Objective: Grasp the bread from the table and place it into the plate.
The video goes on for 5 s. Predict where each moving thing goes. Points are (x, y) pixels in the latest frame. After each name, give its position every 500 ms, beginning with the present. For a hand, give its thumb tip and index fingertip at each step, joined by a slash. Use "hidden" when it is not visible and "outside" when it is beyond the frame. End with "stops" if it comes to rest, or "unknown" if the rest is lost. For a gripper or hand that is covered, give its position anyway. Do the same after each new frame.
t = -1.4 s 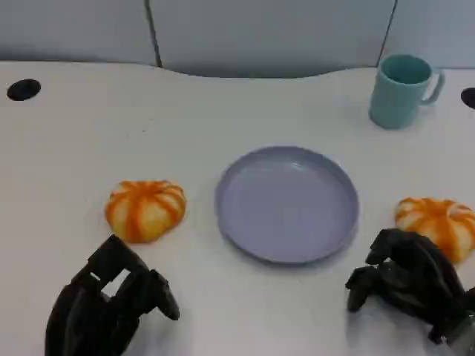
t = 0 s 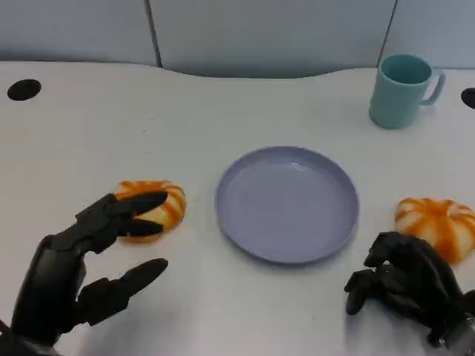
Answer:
orange striped bread: (145, 211) (145, 211) (145, 211) (145, 211) (145, 211) (145, 206) (147, 203) (150, 179) (173, 151) (208, 131) (238, 130)
left robot hand: (166, 263)/(165, 195) (156, 248)/(160, 180) (145, 233)/(154, 165) (138, 225)/(152, 163) (131, 231)/(151, 178) (132, 229)/(151, 180) (133, 226)/(152, 183) (135, 206)/(154, 162) (155, 182)/(176, 135) (187, 165)/(211, 115) (215, 162)/(243, 114)
right robot hand: (350, 312)/(367, 265) (349, 313)/(366, 265) (348, 313)/(364, 266) (347, 314)/(362, 266) (345, 319)/(361, 270) (347, 323)/(362, 274) (348, 325)/(363, 276) (349, 324)/(364, 276) (347, 323)/(363, 275) (345, 322)/(360, 275) (342, 323)/(357, 276)

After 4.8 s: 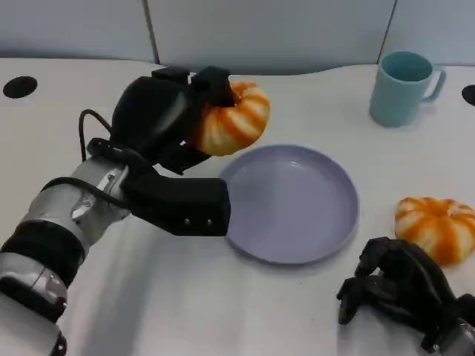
orange striped bread: (229, 119) (253, 147) (277, 175) (286, 184) (284, 180) (283, 177) (288, 176) (299, 178) (305, 179) stops
left robot hand: (206, 154)/(232, 103) (228, 175)/(259, 131) (249, 195)/(285, 159) (257, 202)/(294, 169) (257, 200)/(292, 166) (256, 197)/(289, 164) (259, 199)/(289, 158) (265, 204)/(292, 150) (252, 213)/(267, 155) (212, 228)/(203, 179) (182, 267)/(154, 221)

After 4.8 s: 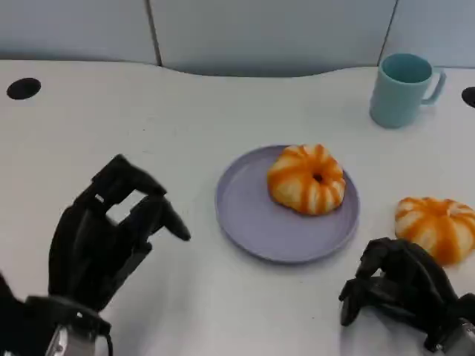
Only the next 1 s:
left robot hand: (188, 238)/(165, 194) (172, 311)/(139, 262) (168, 326)/(137, 277)

